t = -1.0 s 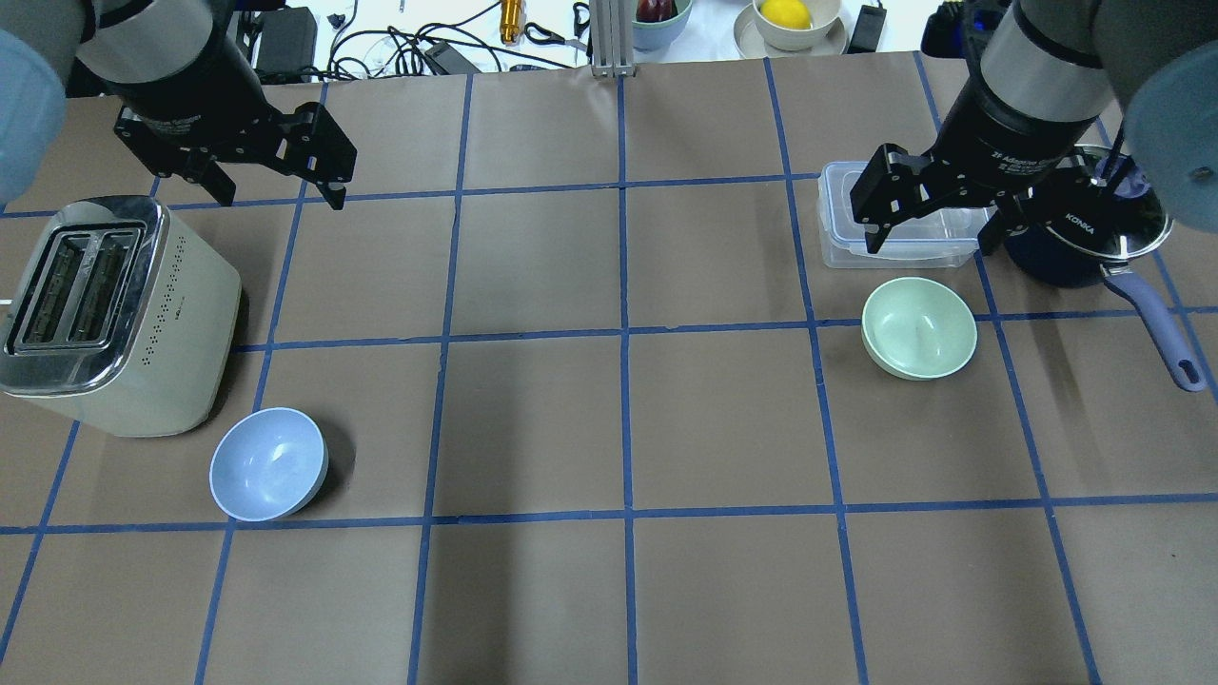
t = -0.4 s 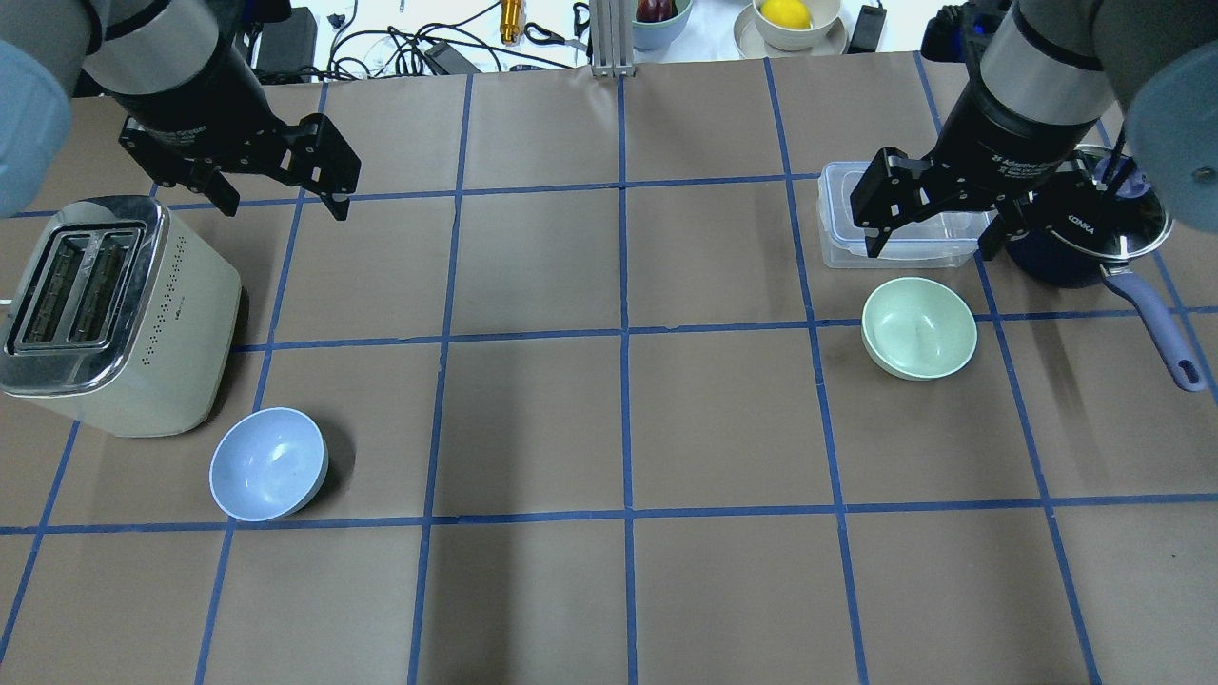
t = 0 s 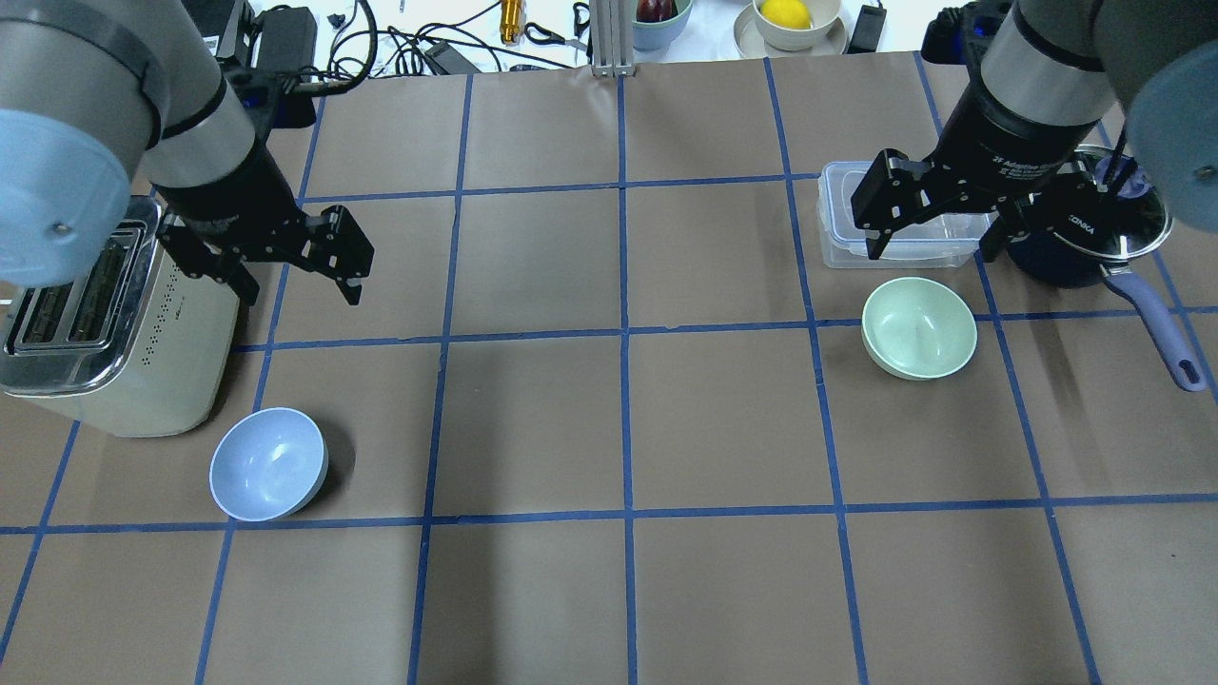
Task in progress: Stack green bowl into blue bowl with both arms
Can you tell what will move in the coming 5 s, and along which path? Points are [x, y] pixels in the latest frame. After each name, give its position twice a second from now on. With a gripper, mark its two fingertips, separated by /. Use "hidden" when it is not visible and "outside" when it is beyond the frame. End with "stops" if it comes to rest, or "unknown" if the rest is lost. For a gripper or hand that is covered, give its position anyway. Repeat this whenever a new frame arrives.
blue bowl: [268, 464] [268, 464] [267, 465] [262, 468] [281, 458] [397, 359] [517, 324] [614, 319] [626, 315] stops
green bowl: [919, 327] [919, 327] [919, 327] [919, 327] [919, 327] [919, 327] [917, 323] [914, 305] [922, 287] [887, 271] [792, 273]
robot's left gripper: [259, 298]/[353, 297] [268, 411]/[351, 400] [282, 471]/[356, 455] [293, 482]/[336, 477] [329, 453]/[333, 453] [446, 351]/[450, 350] [608, 296]/[611, 295] [660, 317]/[664, 316] [653, 309]/[685, 308] [558, 227]/[637, 233] [349, 161]/[440, 161]
robot's right gripper: [872, 252]/[976, 255] [874, 253]/[977, 256] [934, 241]/[1030, 251] [961, 249]/[1043, 264] [932, 294]/[1005, 308] [917, 321]/[986, 333] [937, 331]/[954, 334] [955, 318]/[960, 318] [967, 298]/[972, 299] [937, 268]/[942, 269] [815, 253]/[820, 254]

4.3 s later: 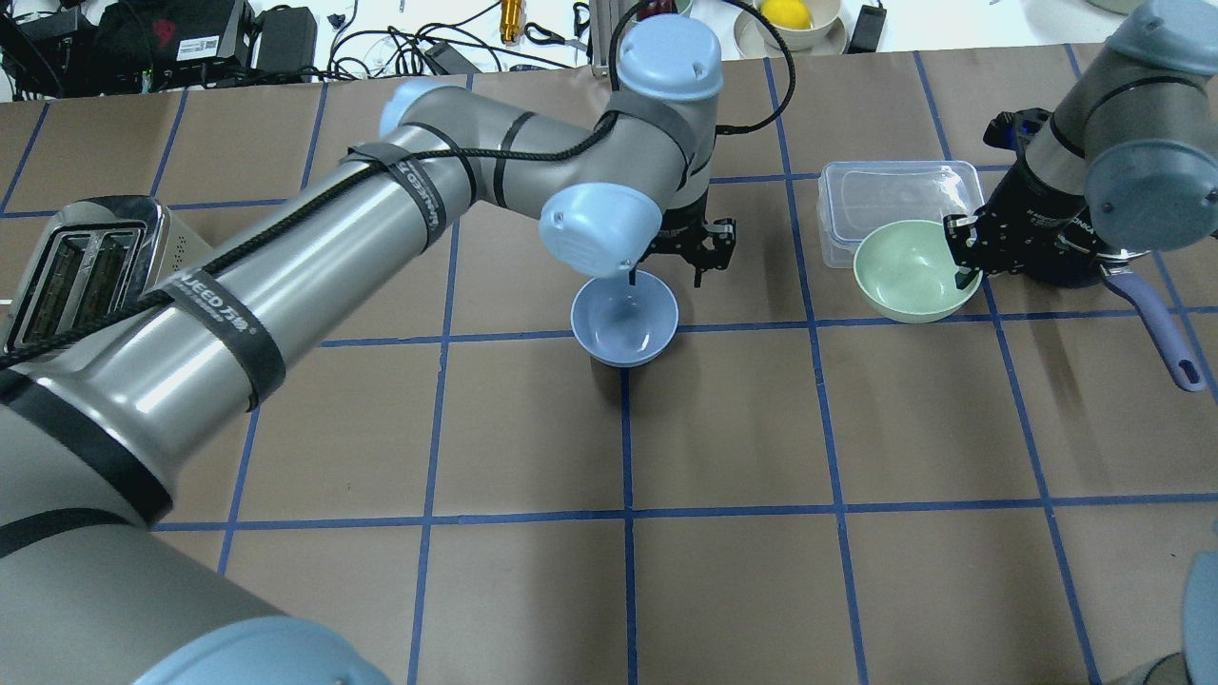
green bowl: [915, 270] [821, 272] [726, 274] [639, 279] [632, 299] [624, 306] stops
robot's left gripper: [606, 256]/[675, 260] [416, 173]/[503, 175] [264, 191]/[363, 188] [239, 221]/[345, 217] [241, 198]/[344, 196] [236, 178]/[339, 177] [237, 181]/[340, 180] [235, 181]/[338, 180] [227, 185]/[331, 184] [224, 172]/[328, 170] [228, 169]/[333, 167]
robot's right gripper: [953, 278]/[958, 278] [861, 252]/[865, 252] [738, 269]/[743, 269] [688, 289]/[692, 290] [676, 313]/[680, 314] [665, 316]/[669, 316] [651, 303]/[687, 307] [683, 236]/[758, 243] [822, 208]/[915, 216] [867, 210]/[973, 217] [861, 216]/[967, 221]

